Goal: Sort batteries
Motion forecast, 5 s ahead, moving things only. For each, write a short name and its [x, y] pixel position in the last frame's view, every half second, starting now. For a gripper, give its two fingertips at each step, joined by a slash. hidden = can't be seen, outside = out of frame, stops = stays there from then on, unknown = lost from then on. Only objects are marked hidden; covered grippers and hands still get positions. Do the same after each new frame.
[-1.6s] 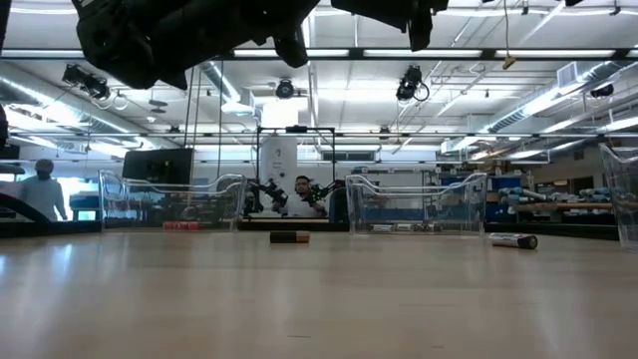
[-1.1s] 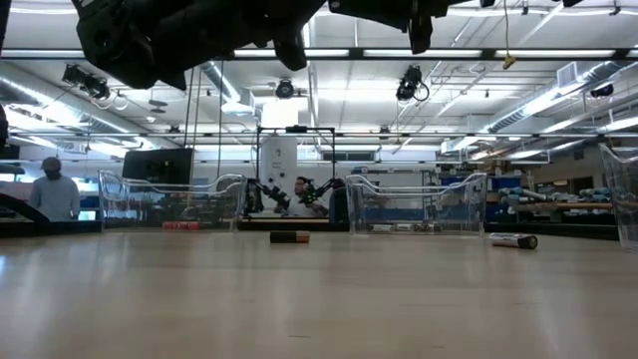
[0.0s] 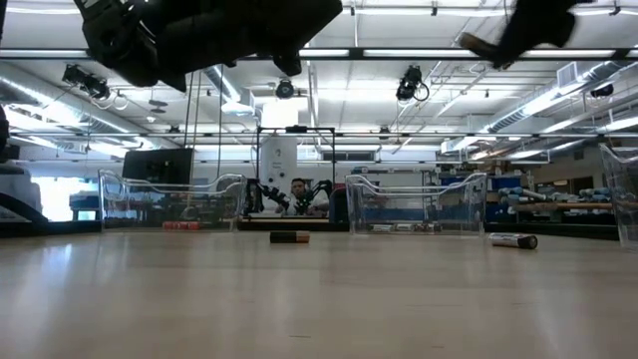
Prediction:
robot's left gripper: [341, 3]/outside outside outside outside outside outside [330, 1]/outside [331, 11]/[329, 5] [309, 98]/[309, 97] [251, 106]/[251, 106] [241, 106]/[241, 106]
robot's right gripper: [486, 62]/[487, 66] outside outside outside outside outside outside outside [523, 107]/[523, 108] [326, 152]/[328, 157] [303, 218]/[308, 218]

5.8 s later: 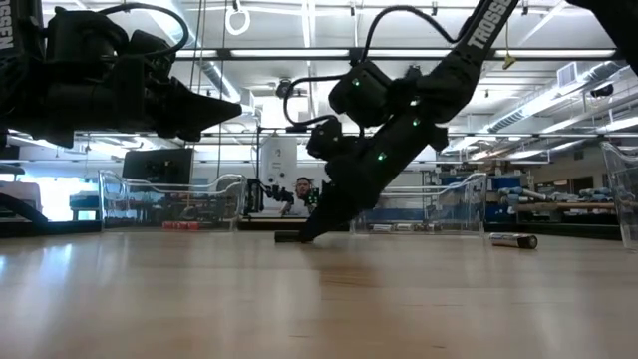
black and copper battery: [294, 236] [361, 94] hidden hidden hidden hidden hidden hidden hidden hidden hidden
robot's left gripper: [241, 110]/[241, 110] [242, 110]/[241, 110] [242, 108]/[242, 108] [242, 109]/[242, 109] [242, 109]/[242, 109] [242, 109]/[242, 109] [242, 110]/[242, 110] [242, 109]/[242, 109] [242, 109]/[242, 109] [222, 109]/[222, 109] [219, 98]/[219, 98]
robot's right gripper: [300, 240]/[301, 240] [344, 106]/[344, 112] outside outside outside outside outside outside [566, 78]/[579, 83] [498, 176]/[507, 179] [497, 208]/[510, 212]

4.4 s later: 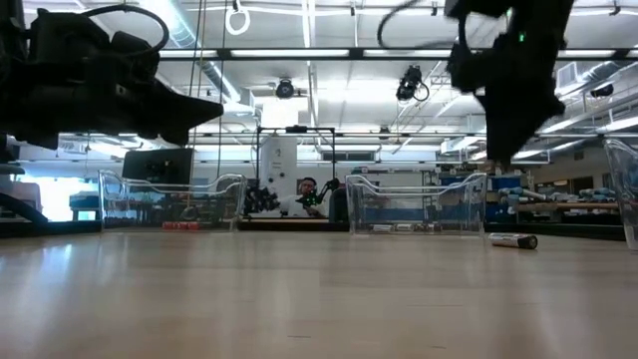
silver and black battery: [513, 240] [513, 240] [513, 240] [526, 241] [533, 241] [545, 242] [563, 242] [561, 242] [502, 210] [434, 156] [412, 166]
robot's left gripper: [224, 110]/[224, 110] [221, 105]/[221, 105] [220, 93]/[219, 93] [201, 90]/[201, 90] [186, 87]/[186, 87] [179, 76]/[179, 76] [179, 79]/[179, 79] [179, 81]/[179, 81] [180, 81]/[180, 80] [180, 76]/[180, 76] [171, 65]/[171, 65]
robot's right gripper: [494, 156]/[503, 159] [495, 205]/[507, 209] [495, 216]/[508, 220] [504, 251]/[516, 250] [506, 247]/[509, 247] [482, 200]/[482, 201] [552, 227]/[574, 225] [543, 246]/[556, 246] [506, 229]/[511, 229] [409, 137]/[413, 139] [414, 164]/[416, 164]

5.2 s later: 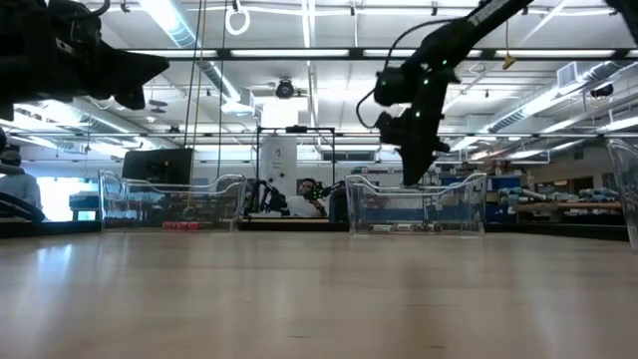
silver and black battery: [412, 185] [412, 206] [412, 226] stops
clear plastic bin: [630, 194] [630, 194] [630, 194] [630, 194] [630, 194] [630, 194] [630, 194] [632, 190] [627, 178] [622, 198] [622, 198]
robot's left gripper: [168, 63]/[168, 63] [168, 67]/[168, 67] [170, 73]/[170, 73] [171, 74]/[171, 74] [171, 74]/[171, 74] [173, 83]/[173, 83] [176, 93]/[176, 93] [178, 106]/[178, 106] stops
robot's right gripper: [409, 186]/[412, 186] [410, 220]/[413, 220] [410, 224]/[415, 223] [414, 185]/[415, 185] [392, 155]/[392, 155] [436, 131]/[436, 131] [461, 137]/[461, 137] [482, 147]/[482, 147] [486, 127]/[486, 127] [481, 109]/[481, 109] [481, 87]/[481, 87]

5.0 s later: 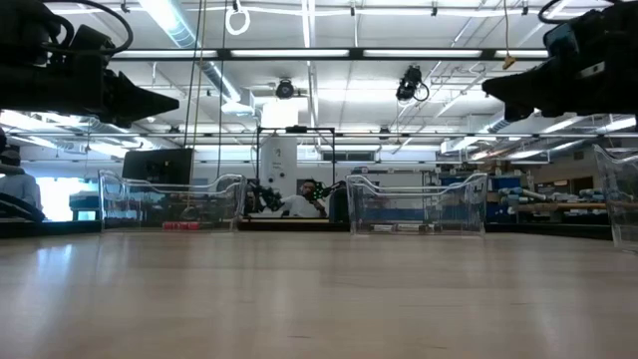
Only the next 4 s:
robot's right gripper: [481, 87]/[481, 87] [487, 110]/[487, 110] [483, 124]/[483, 125] [482, 129]/[482, 129] [482, 136]/[481, 137] stops

